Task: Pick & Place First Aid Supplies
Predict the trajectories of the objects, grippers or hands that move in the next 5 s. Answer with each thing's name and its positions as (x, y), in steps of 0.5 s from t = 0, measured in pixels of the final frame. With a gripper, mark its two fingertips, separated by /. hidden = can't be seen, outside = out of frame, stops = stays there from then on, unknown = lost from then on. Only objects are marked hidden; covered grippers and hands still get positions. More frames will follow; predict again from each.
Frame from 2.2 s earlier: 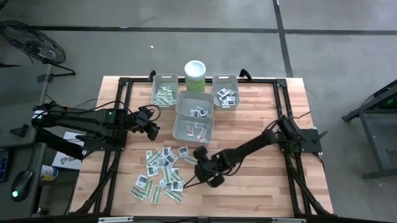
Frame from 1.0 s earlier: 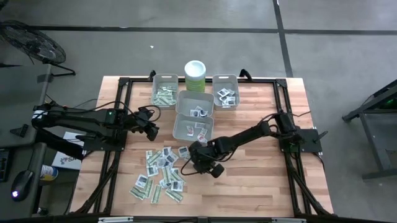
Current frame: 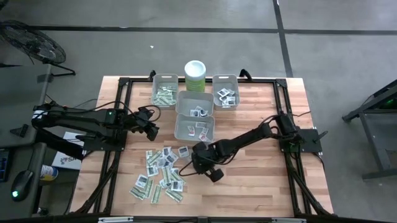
green and white wrapped bandage: hidden hidden hidden hidden hidden (179, 137) (179, 136) (177, 115) (167, 100) stops
robot's left gripper: (156, 125)/(159, 128) (157, 128)/(160, 130) (171, 130)/(172, 131) (173, 131)/(174, 132) (174, 133)/(176, 134) (175, 134)/(175, 135) (175, 134)/(175, 134) (173, 115)/(173, 115) (161, 99)/(161, 99) stops
robot's right gripper: (203, 165)/(203, 165) (200, 162)/(200, 162) (195, 144)/(195, 144) (191, 141)/(191, 141) (187, 141)/(187, 141) (186, 140)/(186, 140) (186, 142)/(185, 141) (196, 126)/(198, 118) (197, 121)/(200, 113) stops

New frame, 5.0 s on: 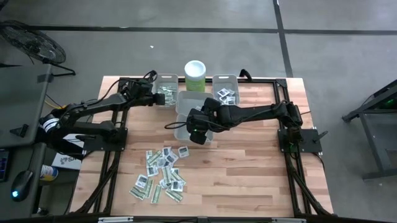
robot's left gripper: (161, 98)/(164, 98) (160, 95)/(164, 96) (160, 96)/(166, 98) (158, 95)/(164, 98) (160, 105)/(164, 109) (163, 119)/(166, 125) (163, 123)/(166, 130) (167, 142)/(168, 146) (173, 152)/(173, 153) (177, 152)/(180, 154) (177, 149)/(182, 152)
robot's right gripper: (197, 123)/(200, 114) (198, 126)/(201, 118) (198, 128)/(202, 120) (204, 135)/(209, 127) (200, 154)/(202, 146) (188, 159)/(189, 154) (190, 161)/(190, 161) (190, 160)/(190, 160) (216, 139)/(216, 139) (238, 128)/(238, 128) (239, 129)/(239, 129)

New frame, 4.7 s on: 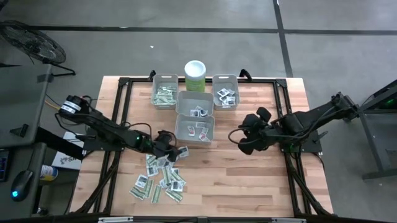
square white wipe packet: (184, 152) (184, 152) (184, 152) (185, 153) (187, 154) (188, 155) (192, 158) (206, 158) (218, 146) (220, 140) (220, 138)
robot's left gripper: (177, 149)/(182, 152) (176, 149)/(181, 152) (176, 149)/(181, 152) (178, 152)/(184, 154) (180, 153)/(185, 154) (182, 154)/(182, 154) (186, 155)/(186, 155) (201, 159)/(201, 159) (214, 141)/(214, 141) (215, 138)/(215, 138) (215, 138)/(215, 138)
robot's right gripper: (239, 127)/(239, 127) (240, 129)/(240, 129) (240, 130)/(240, 130) (240, 131)/(240, 131) (239, 132)/(239, 132) (239, 132)/(239, 132) (239, 134)/(239, 134) (237, 137)/(237, 137) (229, 142)/(230, 137) (225, 143)/(226, 134) (222, 137)/(223, 136)

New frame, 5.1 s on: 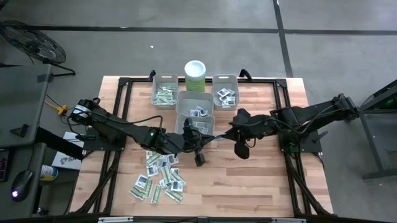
square white wipe packet: (220, 138) (221, 129) (228, 109) hidden (225, 94) stops
robot's left gripper: (215, 138)/(215, 138) (206, 126)/(208, 130) (183, 115)/(188, 121) (172, 118)/(177, 123) (167, 121)/(171, 125) (164, 124)/(167, 128) (161, 136)/(163, 140) (158, 141)/(162, 144) (162, 146)/(163, 151) stops
robot's right gripper: (222, 136)/(222, 136) (223, 131)/(223, 131) (232, 107)/(232, 107) (232, 92)/(232, 92) (228, 92)/(228, 92) (226, 92)/(227, 91) (225, 94)/(229, 91) (225, 106)/(229, 103) (223, 116)/(226, 112) (222, 121)/(226, 117) (222, 127)/(225, 123)

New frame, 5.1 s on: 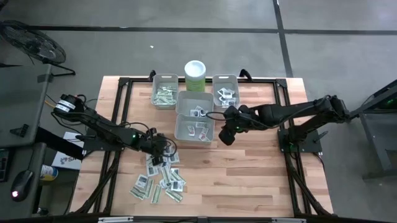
robot's left gripper: (161, 147)/(162, 150) (161, 148)/(161, 148) (165, 148)/(165, 148) (167, 148)/(167, 148) (171, 144)/(171, 144) (164, 140)/(164, 141) (166, 142)/(169, 151) (165, 149)/(169, 156) (164, 150)/(167, 156) (166, 153)/(166, 154) (178, 153)/(178, 154)
robot's right gripper: (222, 128)/(225, 123) (222, 134)/(225, 130) (216, 139)/(219, 135) (212, 140)/(215, 135) (200, 146)/(202, 142) (198, 148)/(200, 142) (198, 148)/(201, 142) (199, 148)/(202, 143) (199, 149)/(202, 144) (200, 150)/(202, 145) (198, 153)/(199, 147)

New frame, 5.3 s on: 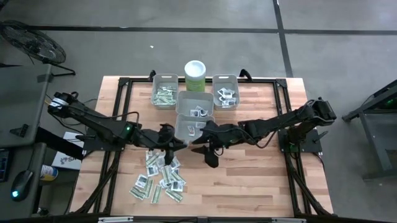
square white wipe packet: (187, 143) (189, 142) (189, 142) (189, 142) (189, 142) (189, 141) hidden hidden hidden hidden (228, 93)
robot's left gripper: (187, 145)/(187, 146) (188, 144)/(188, 145) (188, 144)/(188, 145) (188, 144)/(188, 145) (188, 144)/(188, 144) (188, 143)/(188, 144) (183, 137)/(184, 143) (168, 124)/(170, 129) (167, 124)/(170, 130) (165, 123)/(169, 126) (163, 124)/(167, 126)
robot's right gripper: (192, 150)/(193, 144) (190, 144)/(191, 136) (188, 145)/(189, 138) (189, 143)/(189, 139) (189, 142)/(189, 141) (189, 140)/(189, 140) (191, 138)/(191, 138) (213, 111)/(213, 111) (228, 90)/(228, 90) (230, 88)/(230, 88) (227, 88)/(230, 87)

